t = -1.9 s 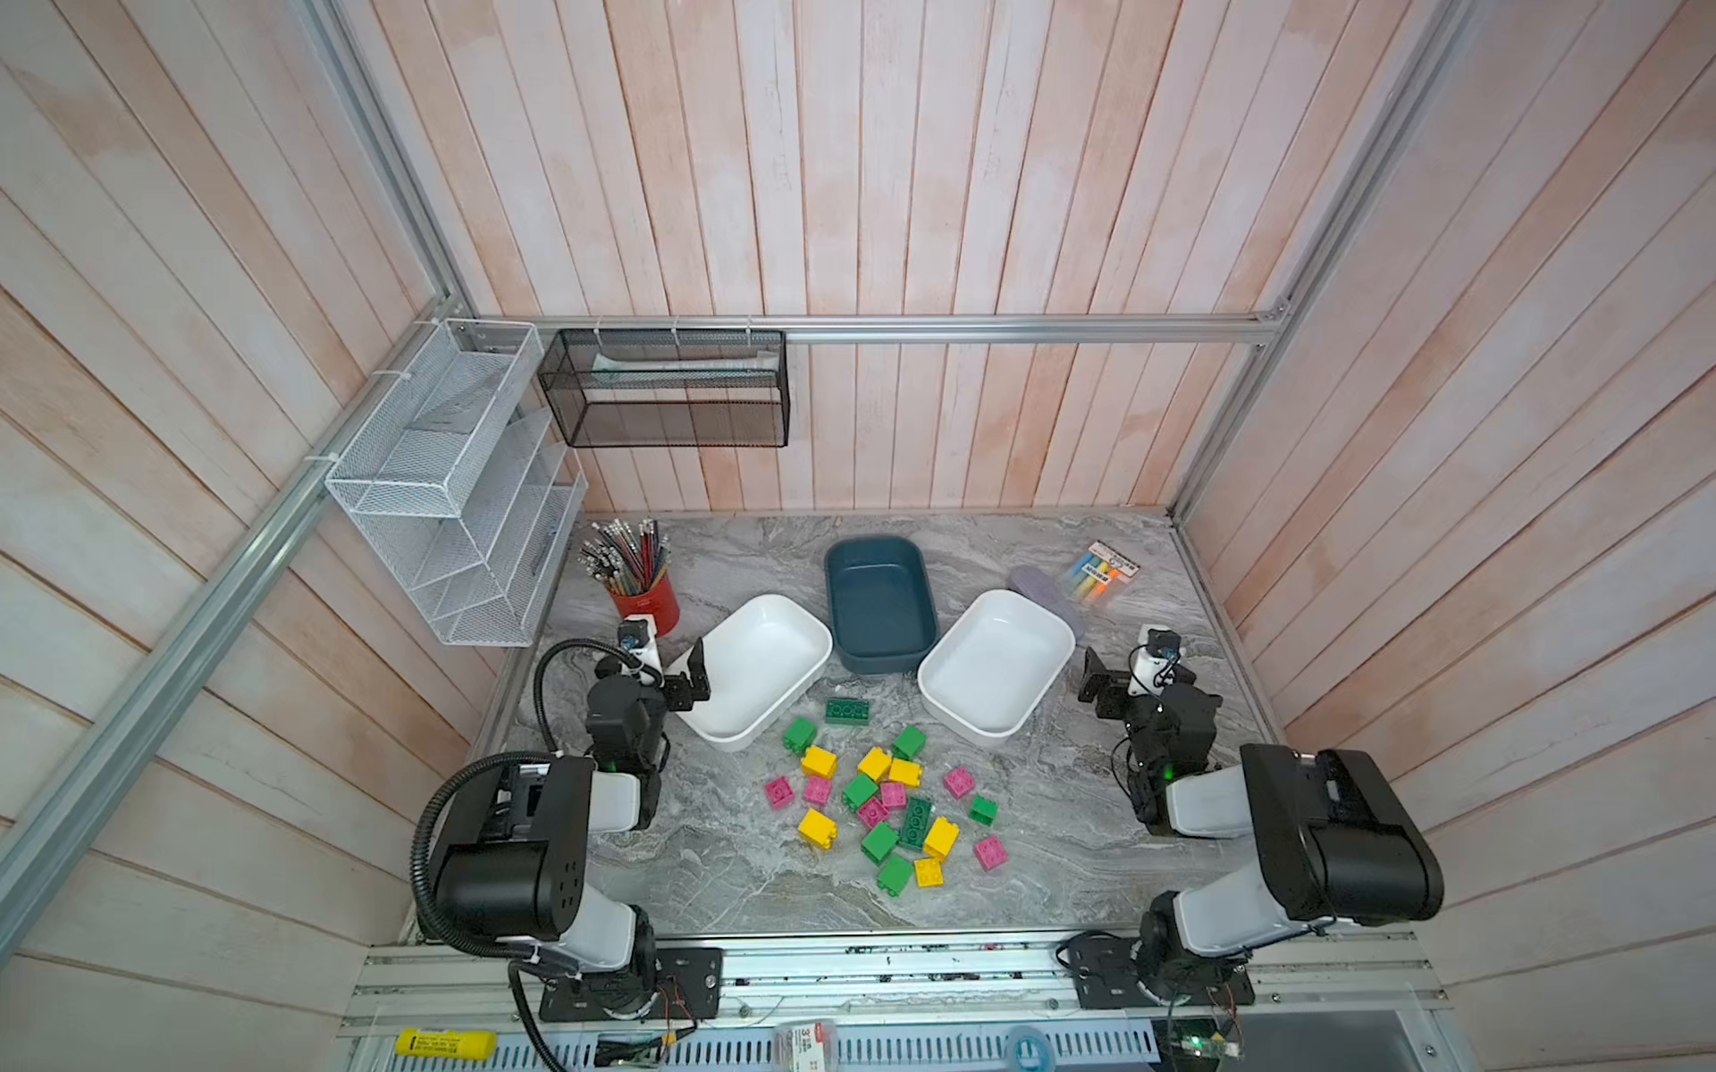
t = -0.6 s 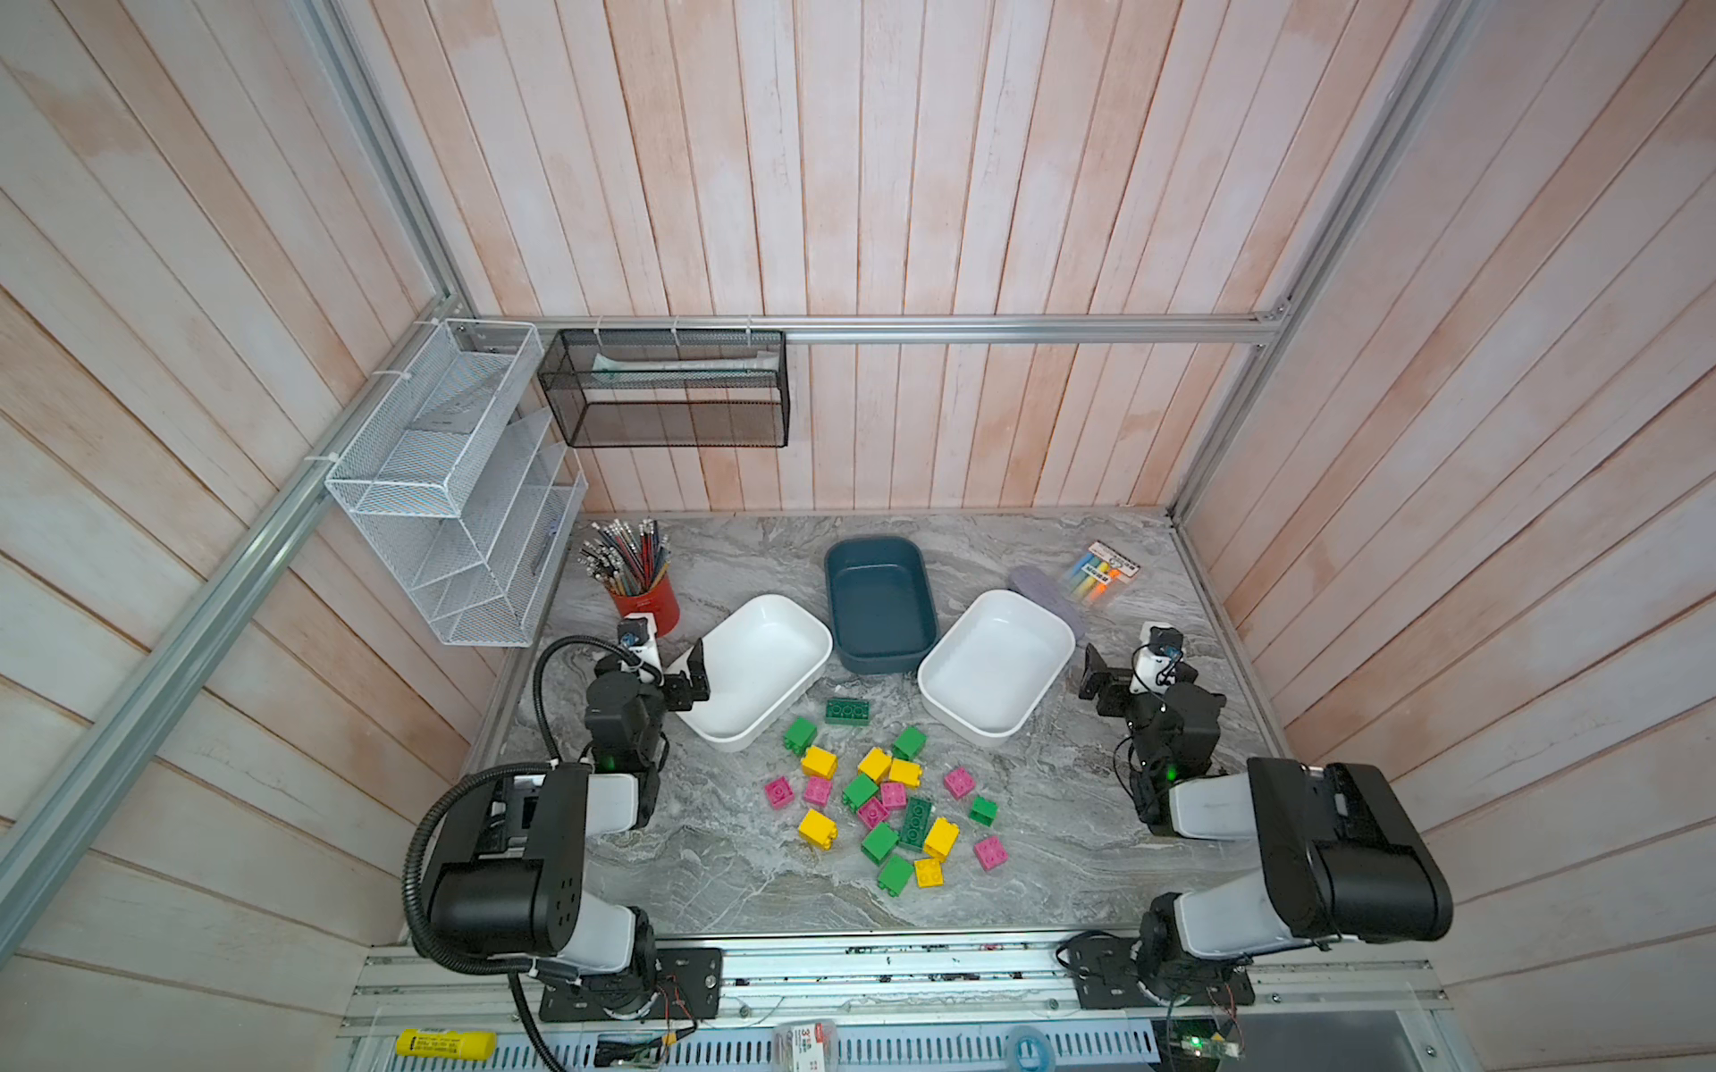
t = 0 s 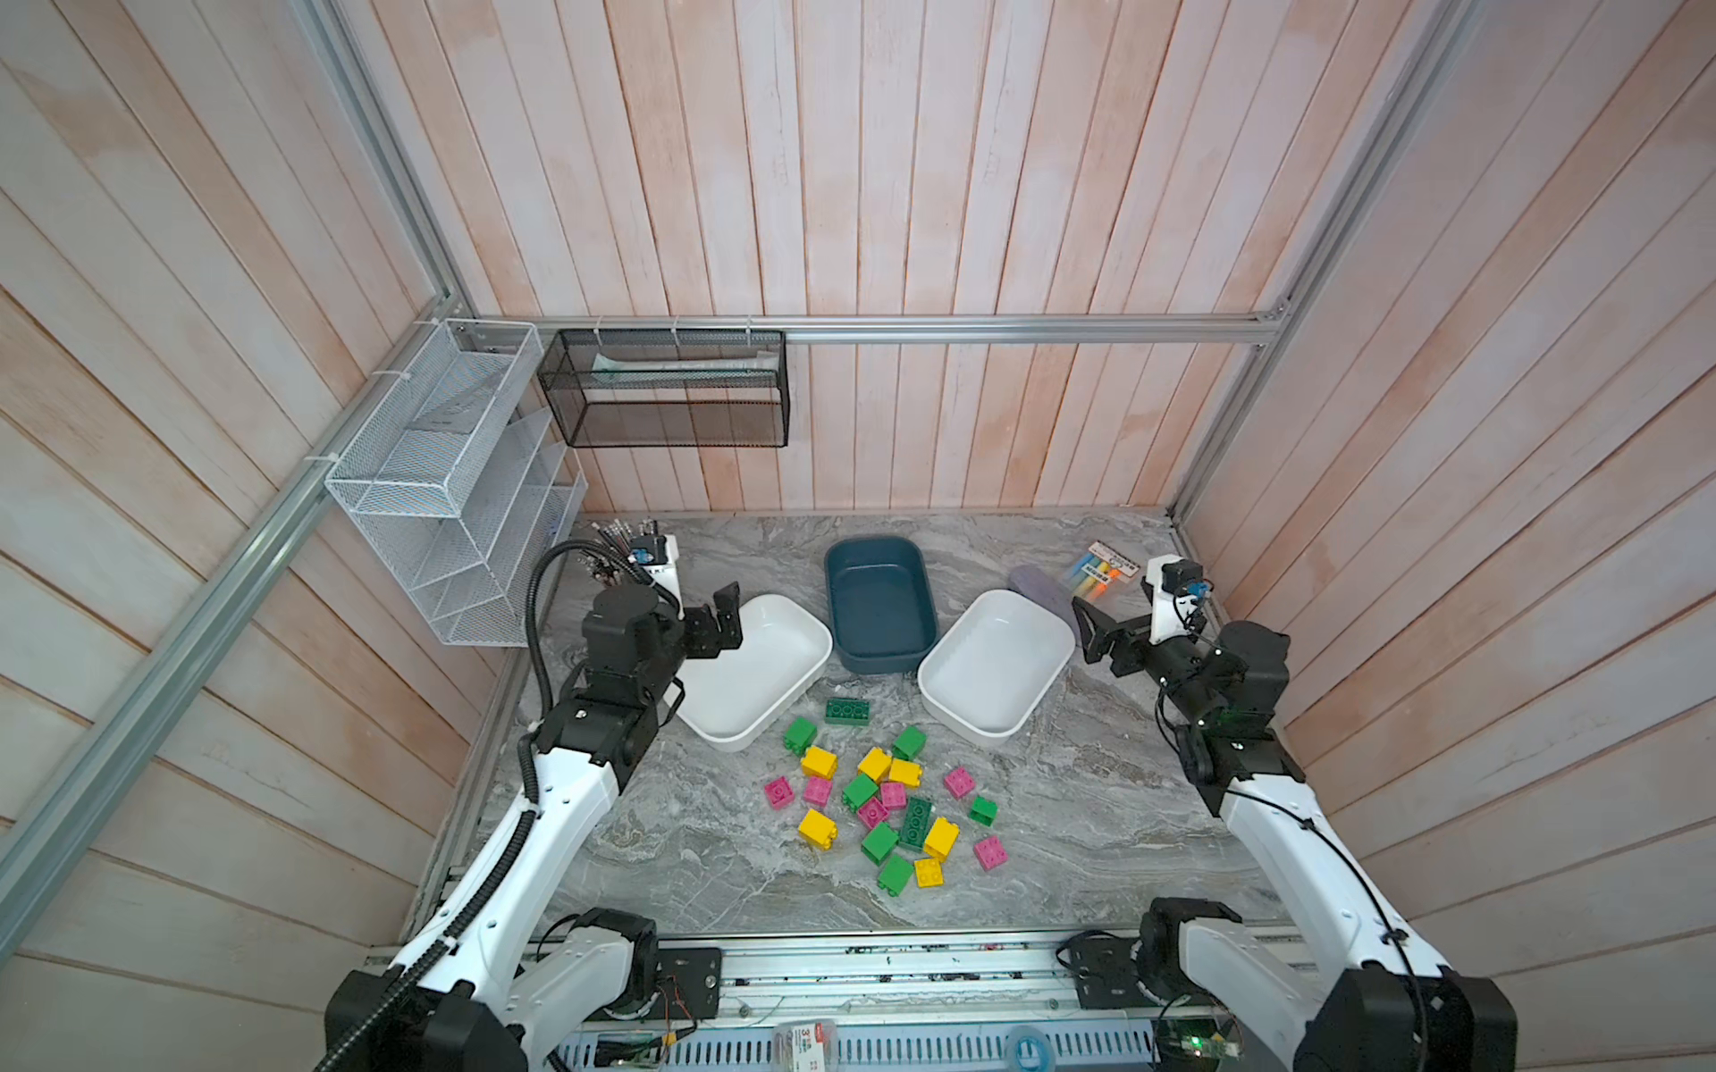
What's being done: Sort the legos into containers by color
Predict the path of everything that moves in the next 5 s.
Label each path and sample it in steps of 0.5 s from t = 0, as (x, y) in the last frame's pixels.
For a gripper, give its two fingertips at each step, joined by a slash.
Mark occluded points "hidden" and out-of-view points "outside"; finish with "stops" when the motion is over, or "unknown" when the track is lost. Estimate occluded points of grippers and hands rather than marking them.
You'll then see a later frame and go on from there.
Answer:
green lego brick: (799, 734) (799, 734) hidden hidden hidden hidden (740, 676) (742, 680) (739, 675) hidden hidden
robot's left gripper: (666, 591)/(736, 588) (777, 713)/(837, 731) (793, 729)/(829, 742) (790, 720)/(818, 732) (799, 724)/(818, 732) (787, 642)/(810, 647) (728, 660)/(749, 660) (729, 661)/(767, 661) (808, 644)/(846, 660) (845, 683)/(863, 716) (848, 693)/(859, 730)
robot's right gripper: (1076, 600)/(1139, 582) (993, 682)/(1035, 647) (972, 715)/(1011, 679) (975, 714)/(1015, 679) (976, 718)/(1017, 683) (973, 711)/(1013, 676) (946, 706)/(978, 672) (942, 698)/(975, 664) (973, 690)/(1010, 659) stops

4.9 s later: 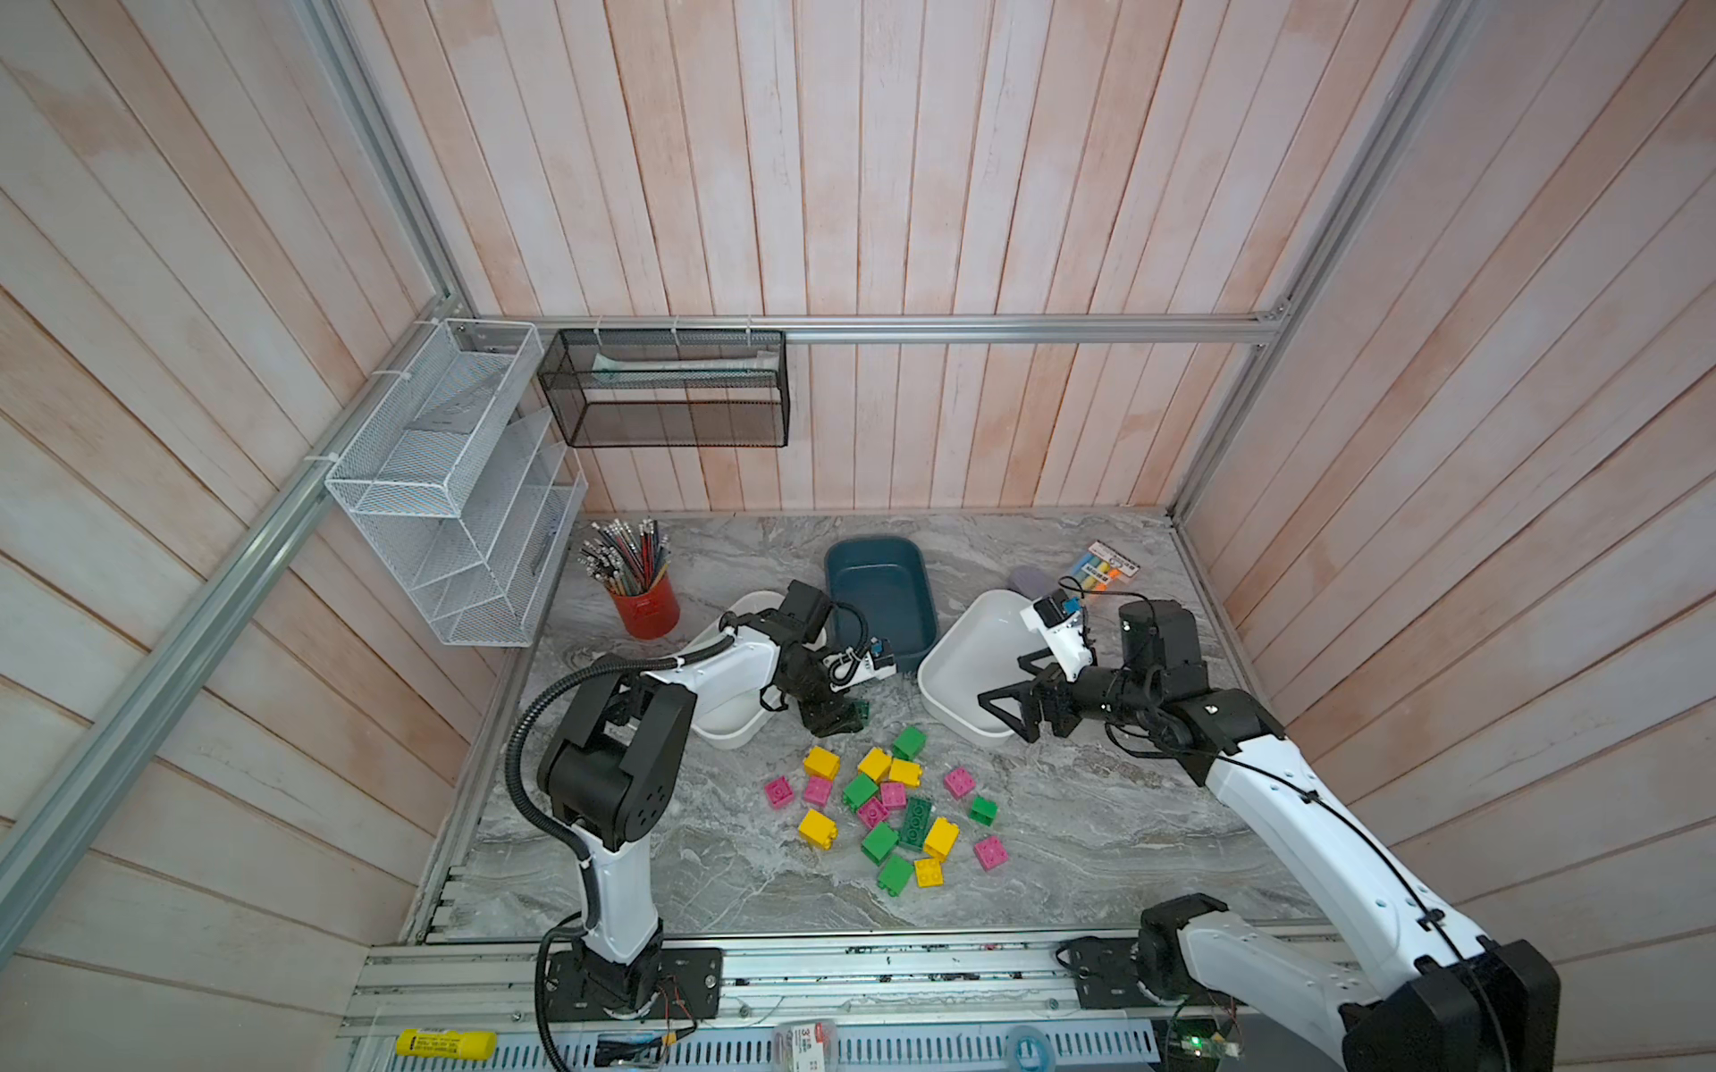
long dark green lego brick: (847, 710) hidden hidden hidden (778, 646) stops
robot's left gripper: (848, 693)/(859, 729) (854, 704)/(859, 726) (860, 674)/(868, 692) (769, 626)/(787, 636) (762, 620)/(800, 633) (808, 644)/(854, 646) (806, 746)/(855, 736) (804, 770)/(850, 755) (808, 768)/(844, 754) (817, 755)/(840, 749) (842, 624)/(866, 620)

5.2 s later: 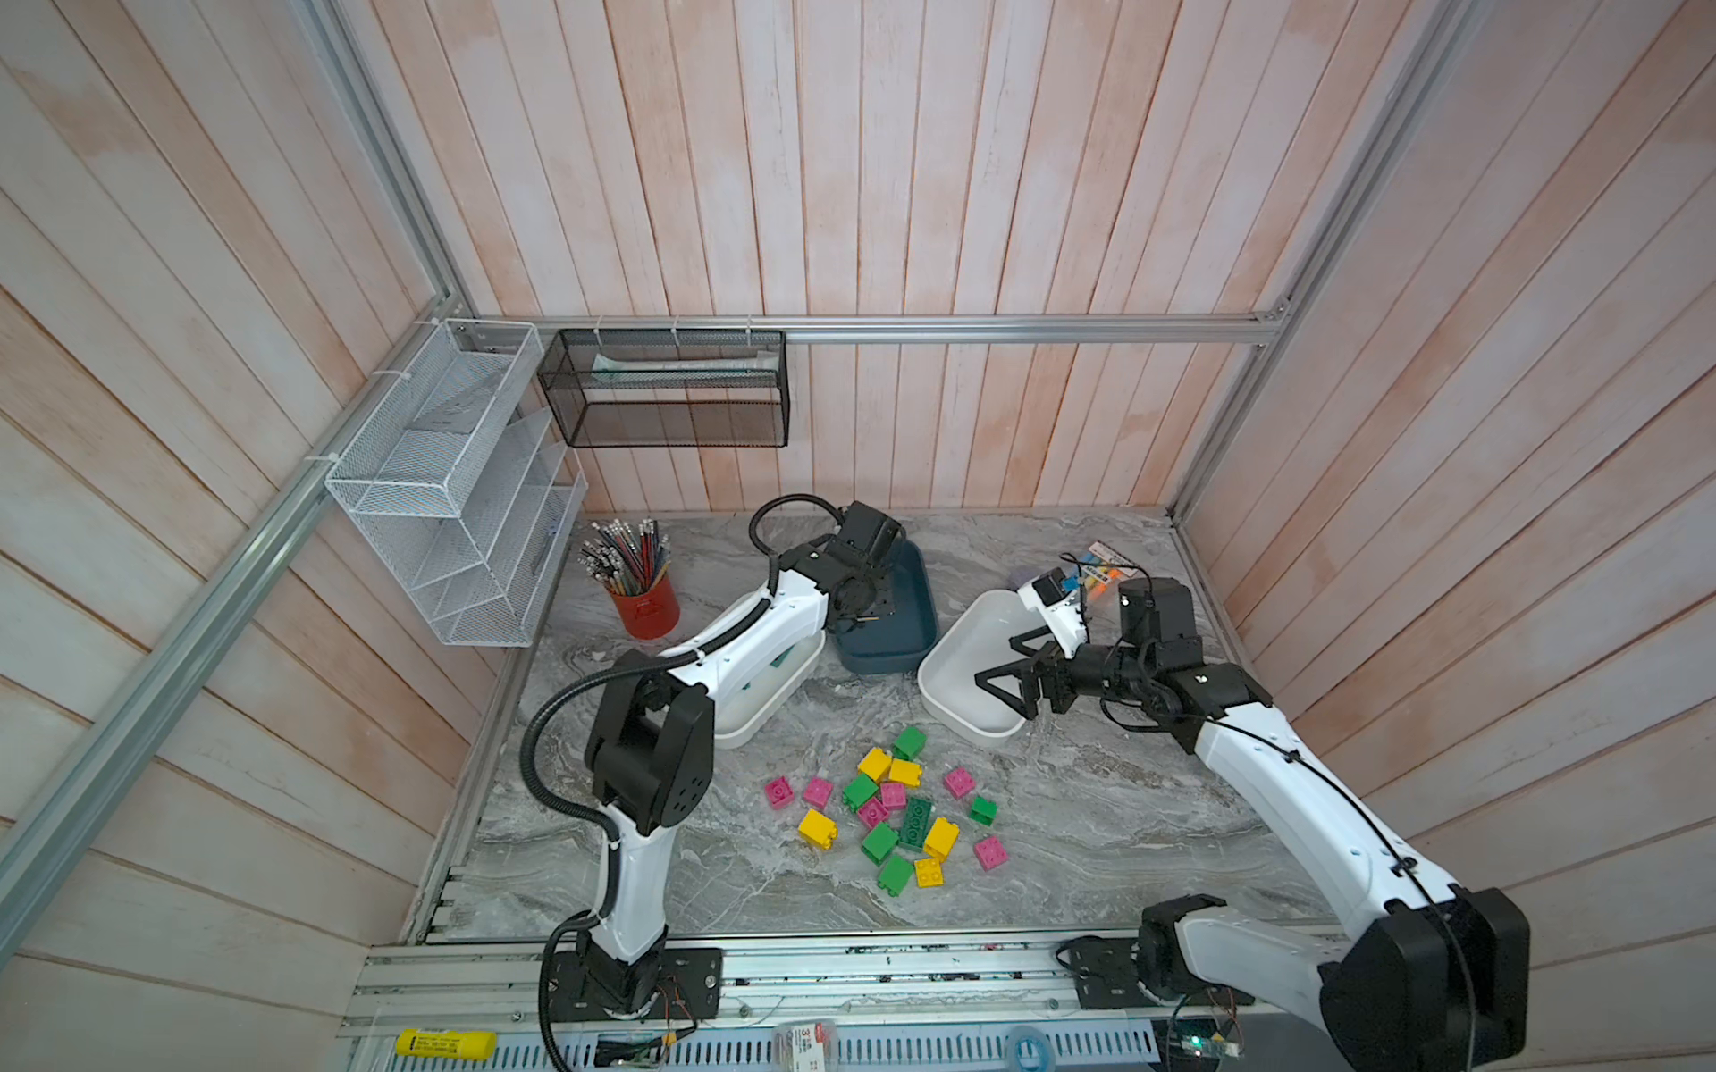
pink lego brick: (778, 791) (778, 791) (778, 791) hidden hidden hidden hidden hidden (955, 705) stops
robot's left gripper: (856, 597)/(879, 594) (856, 596)/(897, 596) (843, 652)/(895, 664) (786, 758)/(821, 796) (767, 773)/(793, 811) (778, 777)/(790, 794) (882, 674)/(899, 687) (954, 670)/(970, 681) (939, 655)/(976, 680) (834, 752)/(882, 768) (798, 785)/(841, 795)
robot's right gripper: (977, 678)/(1010, 646) (983, 663)/(1018, 632) (986, 668)/(1020, 636) (980, 682)/(1010, 649) (980, 688)/(1010, 655) (983, 693)/(1014, 660) (1004, 685)/(1036, 656) stops

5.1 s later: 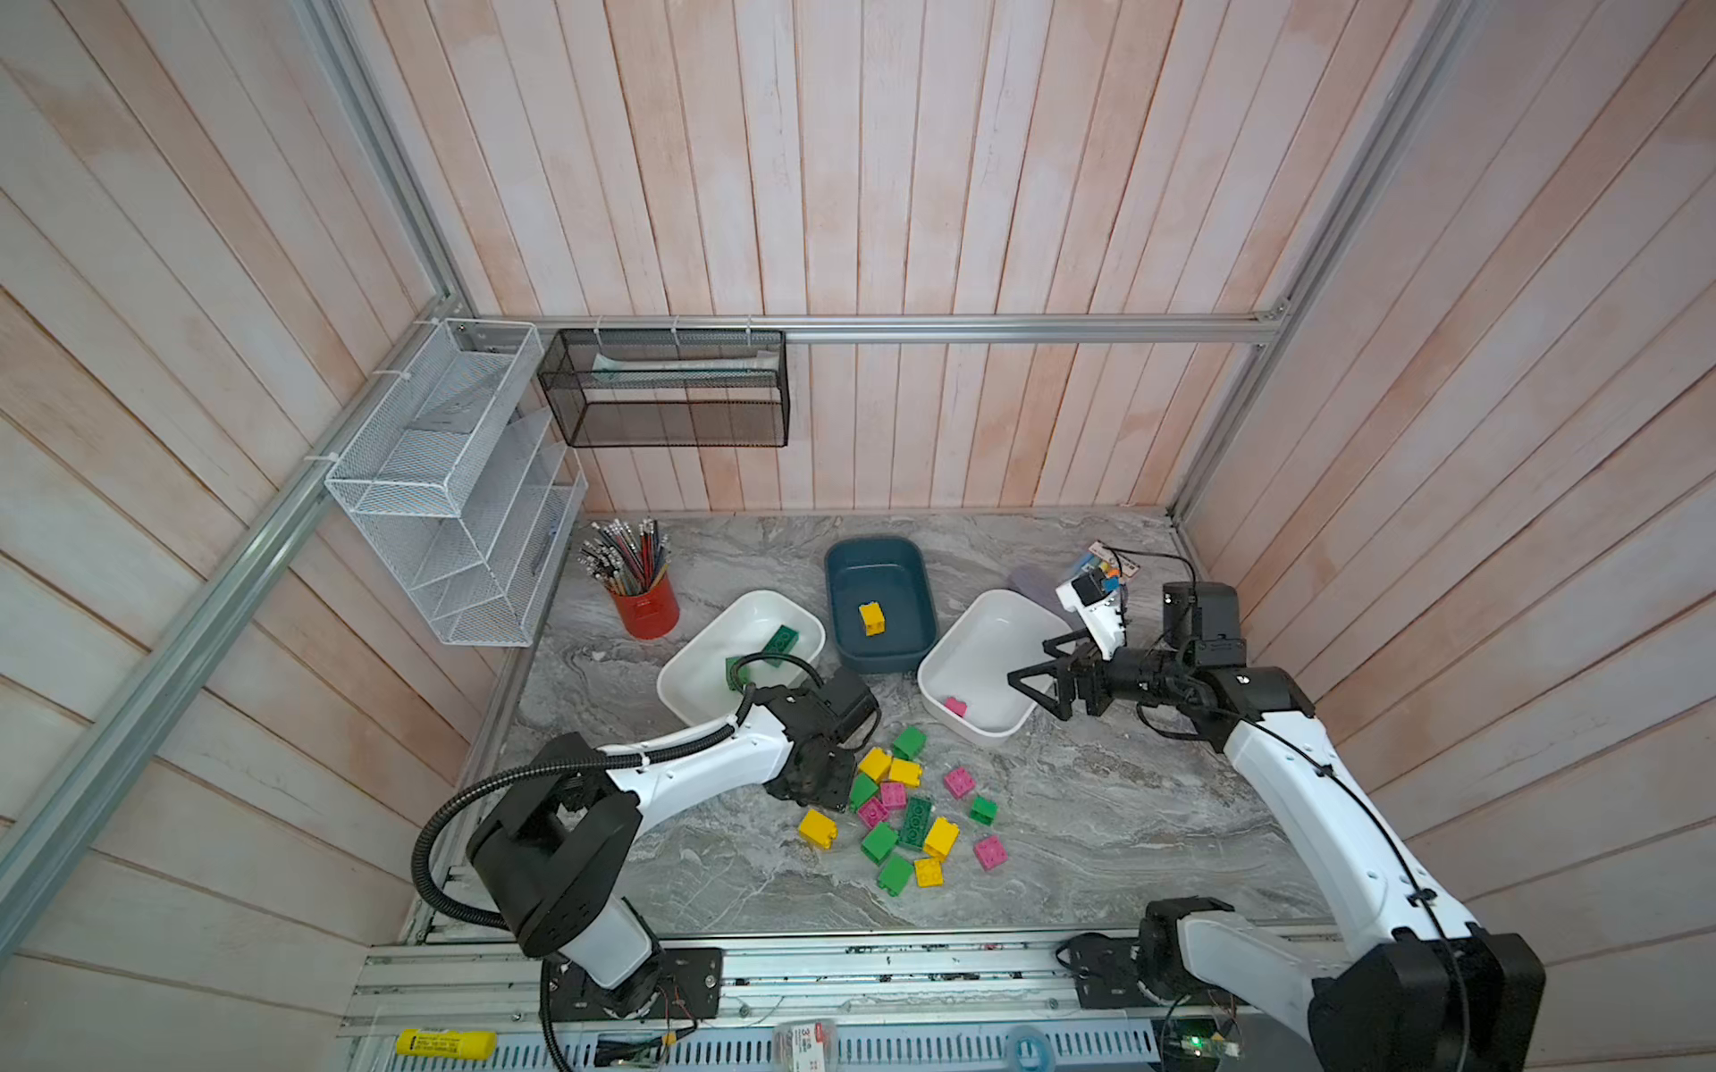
yellow lego brick: (818, 828) (818, 828) (818, 828) (818, 828) (818, 828) (818, 828) (818, 828) (823, 805) (828, 782) (834, 758) (853, 660)
robot's left gripper: (799, 786)/(839, 796) (808, 784)/(834, 791) (815, 782)/(836, 789) (931, 668)/(951, 674) (947, 662)/(987, 679) (856, 704)/(908, 721) (782, 799)/(838, 786) (791, 839)/(833, 809) (800, 843)/(822, 823) (821, 753)/(841, 739) (845, 628)/(865, 621)

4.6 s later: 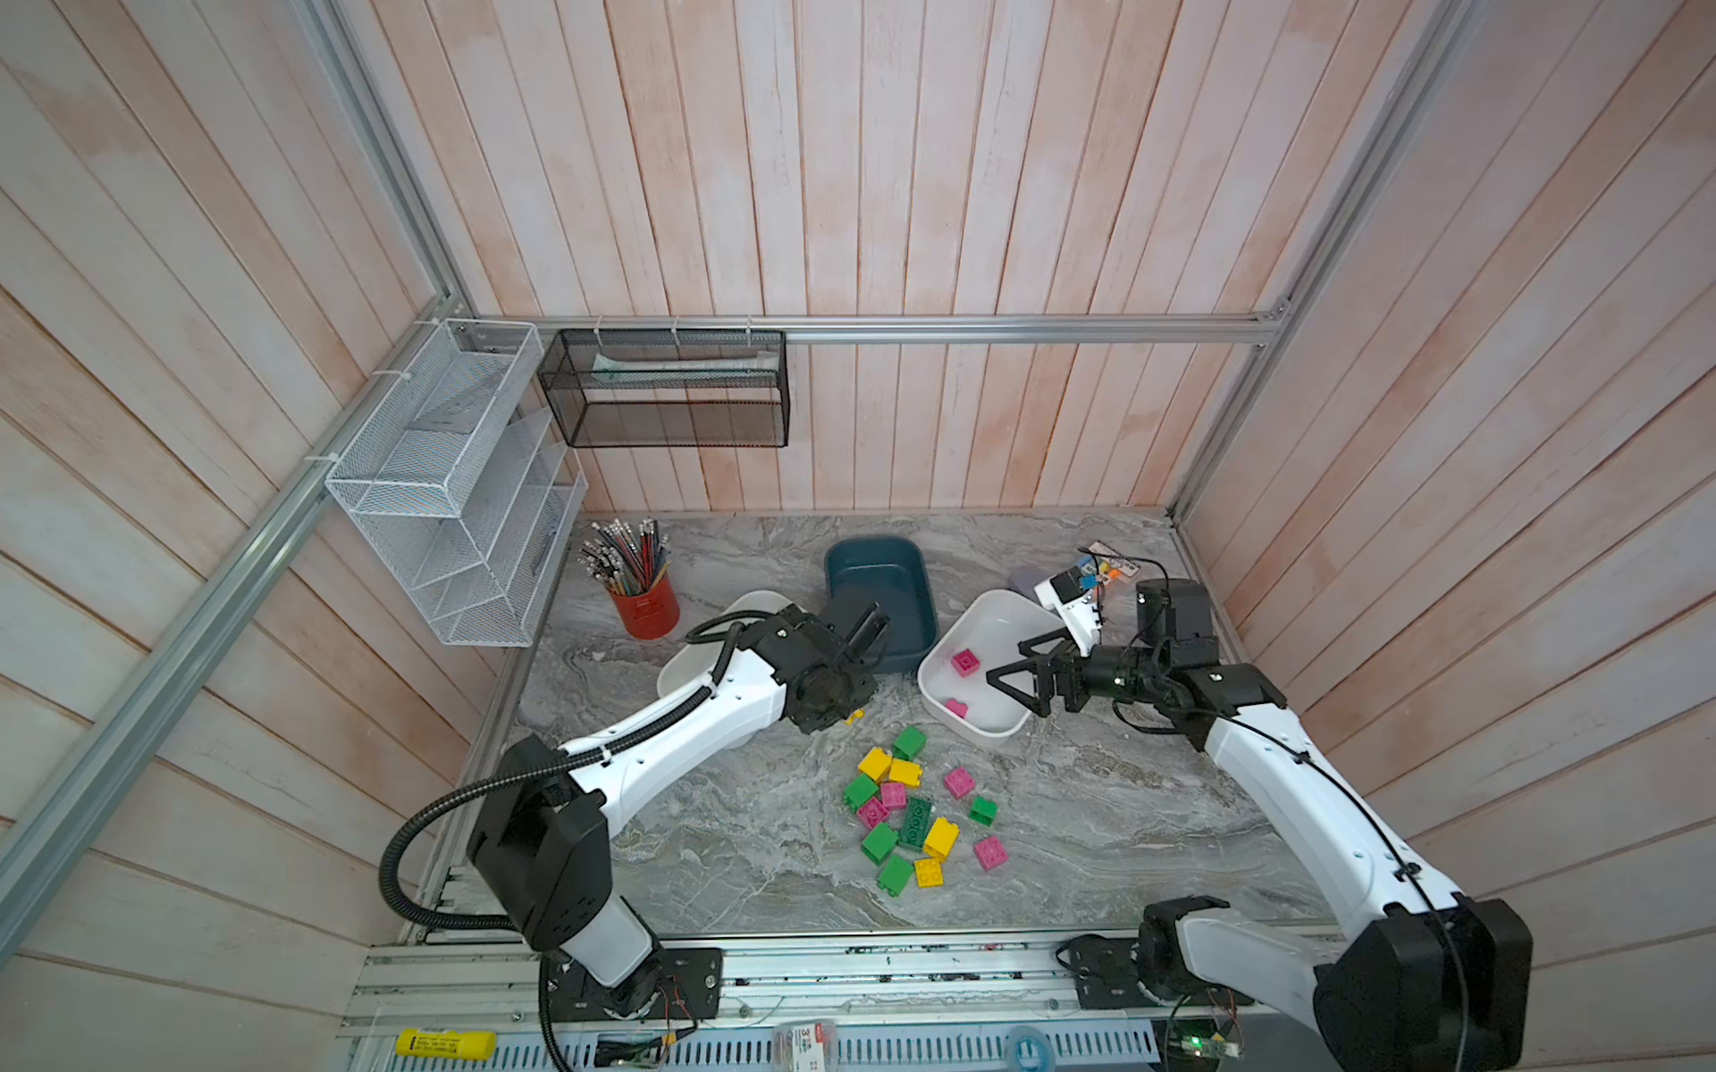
yellow lego brick: (847, 710) (855, 642) (857, 623) (855, 629) (853, 635) (853, 635) hidden (853, 635) (853, 635) hidden (853, 635)
yellow lego brick: (874, 764) (874, 764) (874, 764) (874, 764) (874, 764) (874, 764) hidden hidden (888, 641) hidden hidden
robot's left gripper: (834, 704)/(854, 692) (843, 617)/(863, 611) (832, 620)/(863, 615) (845, 632)/(895, 629) (844, 744)/(891, 758) (856, 748)/(890, 765) (862, 745)/(881, 755) (891, 613)/(911, 618) (881, 628)/(904, 633) (885, 628)/(932, 640) (876, 734)/(921, 754)

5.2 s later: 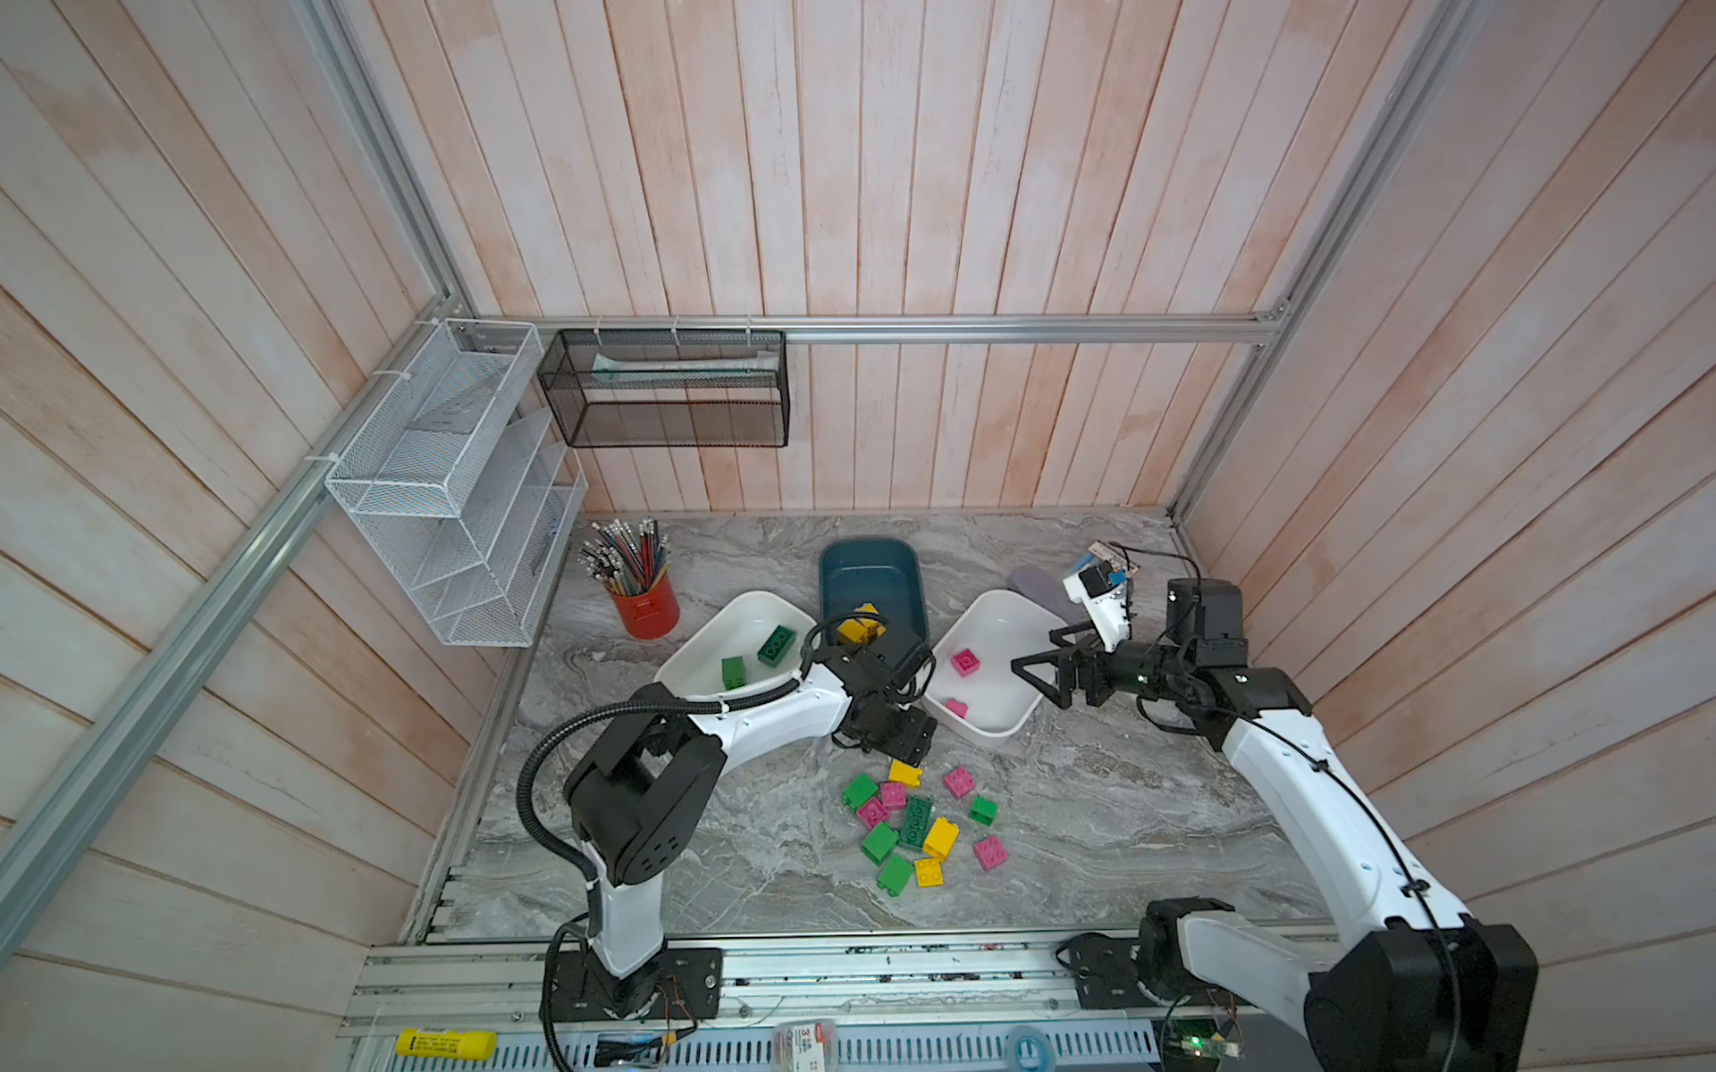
green lego brick: (858, 791) (858, 791) (858, 791) (858, 791) hidden hidden hidden hidden hidden hidden (753, 670)
robot's left gripper: (884, 731)/(927, 751) (899, 734)/(918, 743) (849, 641)/(870, 646) (740, 641)/(761, 643) (740, 627)/(771, 634) (778, 622)/(825, 634) (828, 766)/(872, 786) (840, 773)/(873, 791) (839, 777)/(857, 787) (794, 660)/(816, 664) (748, 669)/(769, 670)
robot's right gripper: (1014, 664)/(1050, 638) (1013, 667)/(1048, 642) (1002, 675)/(1030, 652) (977, 674)/(1001, 650) (973, 679)/(997, 655) (975, 686)/(999, 661) stops

